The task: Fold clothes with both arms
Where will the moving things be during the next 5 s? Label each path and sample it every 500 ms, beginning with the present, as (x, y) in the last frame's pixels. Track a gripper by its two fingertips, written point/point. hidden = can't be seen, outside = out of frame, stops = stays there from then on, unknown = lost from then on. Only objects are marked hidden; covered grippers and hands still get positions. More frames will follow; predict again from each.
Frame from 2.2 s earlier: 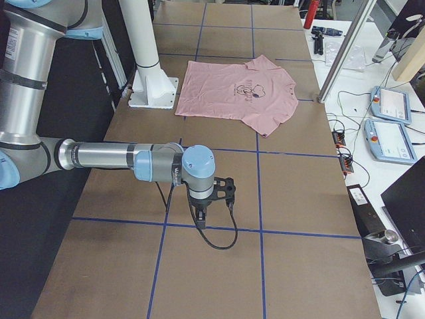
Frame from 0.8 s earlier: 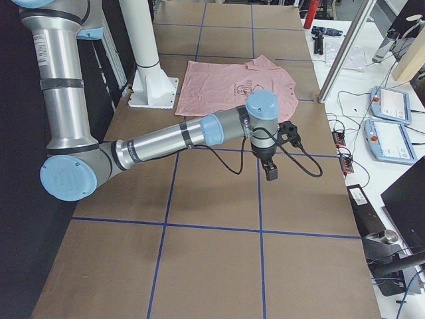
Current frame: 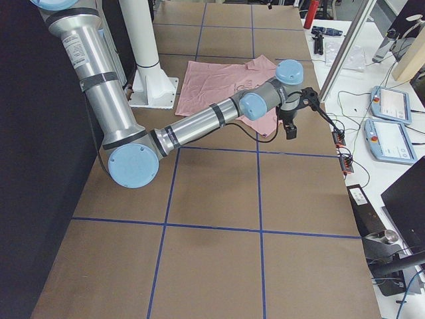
robot's left gripper: (276, 5)/(270, 11) (275, 16)/(271, 21) (274, 24)/(271, 30) stops
robot's right gripper: (281, 121)/(289, 139) (274, 113)/(277, 128) (268, 115)/(269, 126) (272, 125)/(272, 132) (267, 128)/(268, 135) (266, 131)/(267, 138) (267, 134)/(267, 137) (268, 130)/(268, 130) (270, 113)/(270, 113) (268, 101)/(268, 101) (267, 98)/(267, 99)

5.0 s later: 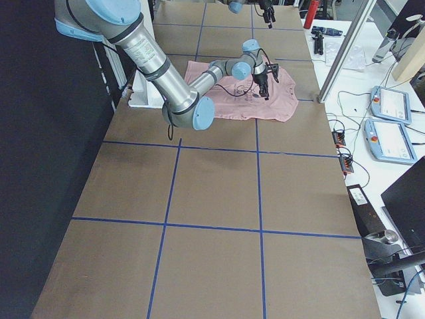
robot's left gripper: (274, 24)/(270, 30) (270, 32)/(268, 38) (268, 41)/(267, 45) (267, 50)/(266, 54) (265, 54)/(265, 58) (264, 55)/(263, 59) (263, 57)/(262, 60) (262, 58)/(261, 61) (262, 59)/(262, 59) (264, 56)/(264, 57) (263, 65)/(263, 66)
robot's right gripper: (267, 98)/(267, 99) (270, 86)/(271, 96) (269, 92)/(272, 104) (268, 93)/(271, 106) stops

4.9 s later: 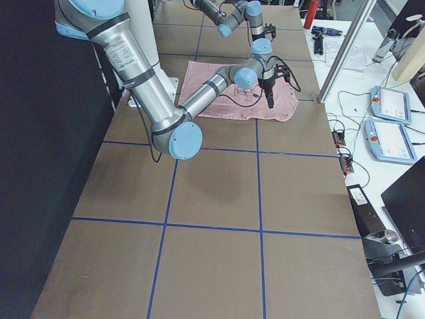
robot's left gripper: (262, 62)/(262, 62) (267, 73)/(267, 73) (264, 67)/(265, 72) (251, 57)/(249, 62) (232, 51)/(230, 55) (210, 57)/(209, 61) (195, 63)/(195, 67) (190, 64)/(190, 67) stops
robot's right gripper: (268, 95)/(271, 108) (268, 95)/(271, 108) (266, 93)/(269, 106) (246, 85)/(247, 98) (209, 81)/(206, 94) (188, 85)/(183, 97) (184, 91)/(179, 103) stops

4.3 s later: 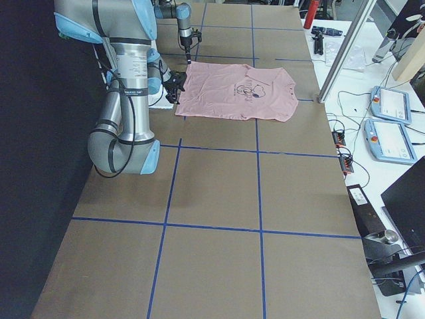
pink T-shirt: (237, 92) (237, 92) (237, 92) (237, 92) (237, 92) (237, 92) (237, 92) (235, 90) (232, 88) stops
robot's left gripper: (190, 63)/(190, 66) (190, 64)/(190, 65) (190, 65)/(190, 65) (190, 65)/(190, 65) (190, 65)/(190, 65) (190, 64)/(190, 65) (189, 65)/(189, 65) (189, 65)/(189, 65) (189, 64)/(189, 64) (179, 45)/(179, 45) (179, 29)/(179, 29)
robot's right gripper: (184, 92)/(179, 104) (184, 92)/(179, 104) (184, 93)/(179, 105) (183, 101)/(179, 110) (182, 107)/(179, 114) (181, 109)/(177, 115) (179, 111)/(176, 116) (178, 112)/(176, 115) (179, 112)/(179, 112) (175, 91)/(175, 91) (177, 75)/(176, 76)

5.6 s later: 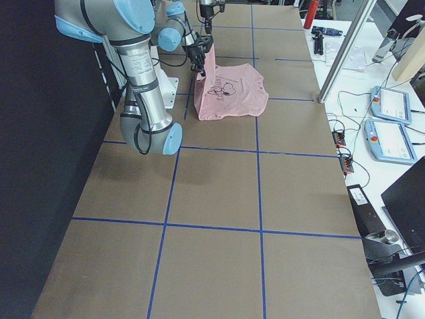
robot's left gripper: (212, 42)/(212, 42) (237, 42)/(237, 42) (249, 53)/(249, 53) (254, 61)/(254, 61) (254, 60)/(254, 62) (246, 49)/(245, 55) (226, 54)/(226, 59) (216, 64)/(216, 67) (215, 64)/(215, 68) (213, 64)/(213, 68) (211, 66)/(211, 68)
robot's right gripper: (206, 77)/(206, 77) (235, 86)/(235, 86) (256, 97)/(256, 97) (262, 108)/(261, 109) (263, 108)/(263, 109) (262, 100)/(262, 109) (259, 96)/(259, 108) stops

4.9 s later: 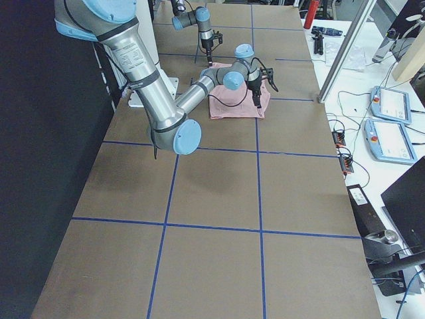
pink T-shirt: (238, 90) (238, 90) (238, 89) (240, 86) (250, 80) (261, 74) (264, 72) stops
robot's left gripper: (211, 65)/(211, 68) (211, 66)/(211, 68) (211, 65)/(211, 66) (229, 55)/(229, 55) (264, 52)/(264, 52) (291, 48)/(291, 49) (289, 43)/(287, 49) (285, 42)/(281, 50) stops
robot's right gripper: (260, 96)/(260, 108) (260, 96)/(260, 108) (260, 96)/(260, 108) (259, 96)/(260, 108) (260, 98)/(259, 109) (260, 98)/(260, 110) (258, 90)/(256, 102) (253, 79)/(248, 88) (246, 81)/(241, 88) (242, 83)/(238, 89) (242, 82)/(238, 88)

